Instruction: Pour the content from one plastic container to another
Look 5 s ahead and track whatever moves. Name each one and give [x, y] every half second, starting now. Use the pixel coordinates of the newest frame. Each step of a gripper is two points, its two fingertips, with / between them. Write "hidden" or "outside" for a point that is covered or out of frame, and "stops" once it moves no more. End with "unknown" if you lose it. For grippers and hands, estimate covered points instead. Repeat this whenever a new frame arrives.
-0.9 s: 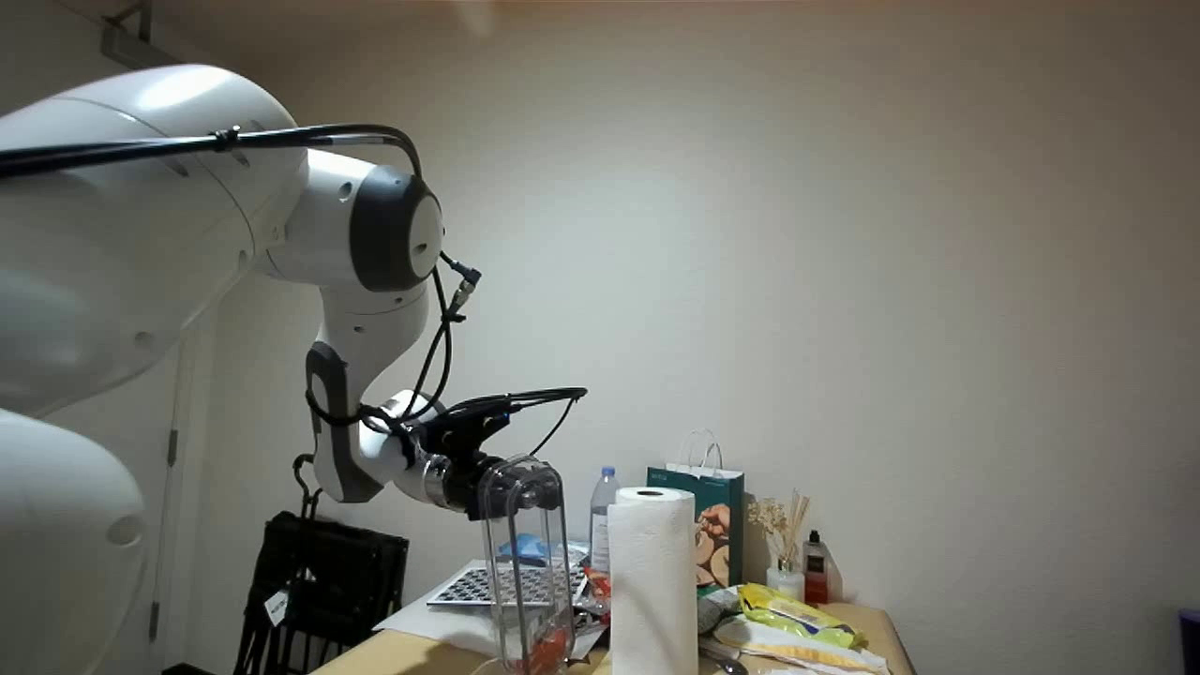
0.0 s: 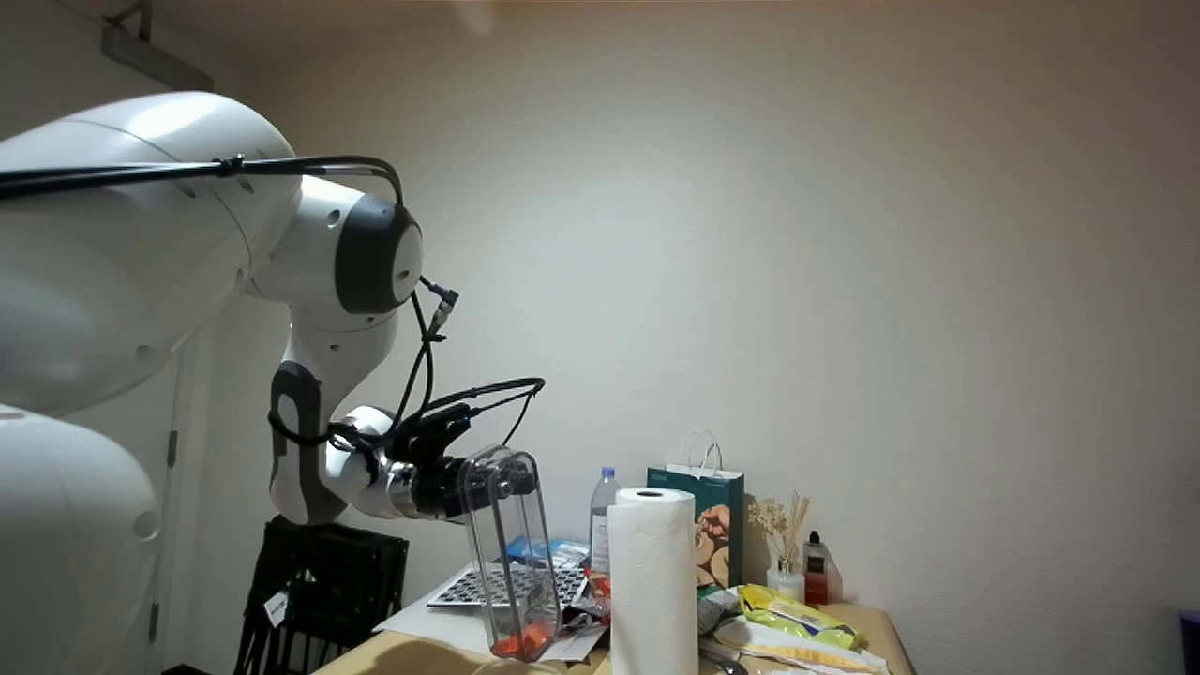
tall clear plastic container: [510, 553] [507, 567] [514, 578] [520, 567] [522, 553] [516, 553] [500, 555] [499, 540] [496, 546] [493, 577] [523, 578]
gripper: [534, 479]/[530, 482] [527, 489]/[524, 491] [530, 497]/[527, 500] [531, 488]/[529, 490] [524, 474]/[522, 476] [519, 476]/[518, 478] [501, 479]/[499, 480] [491, 465]/[490, 466] [489, 468]/[489, 469] [498, 499]/[496, 501] [547, 497]/[544, 499]

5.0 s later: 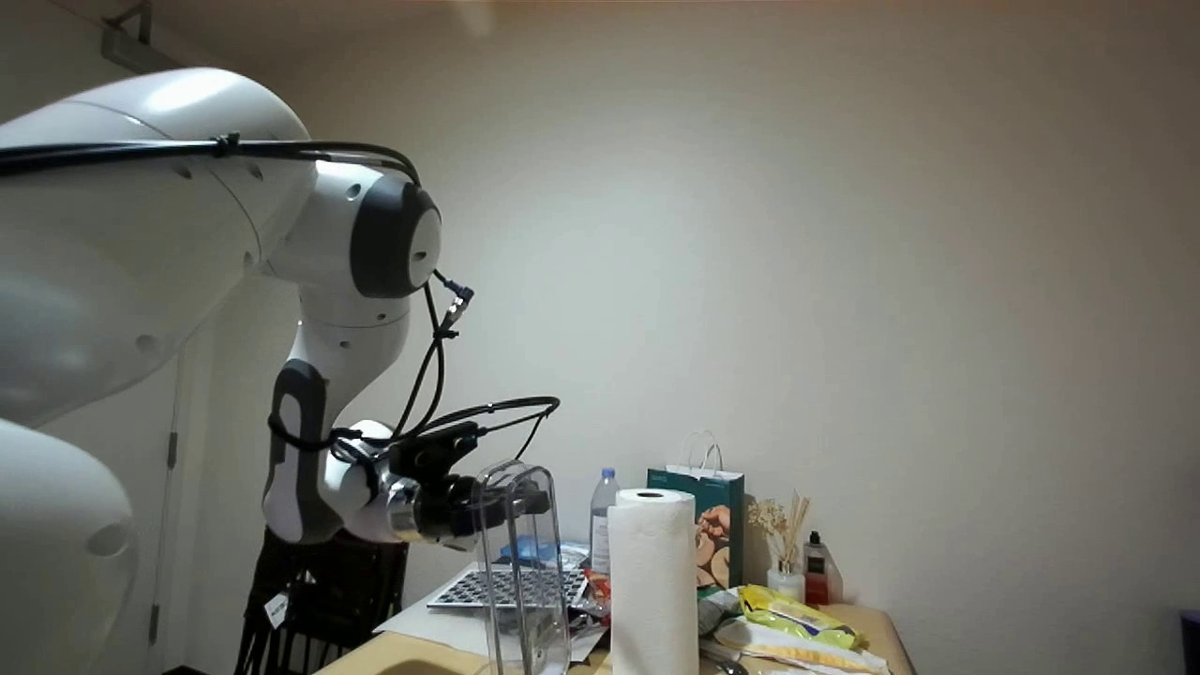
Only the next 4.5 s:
tall clear plastic container: [523, 578] [509, 611] [557, 614] [587, 644] [590, 672] hidden hidden hidden hidden hidden
gripper: [547, 497]/[544, 499] [554, 538]/[549, 540] [574, 545]/[569, 548] [643, 572]/[639, 577] [649, 661]/[644, 666] outside outside outside outside outside

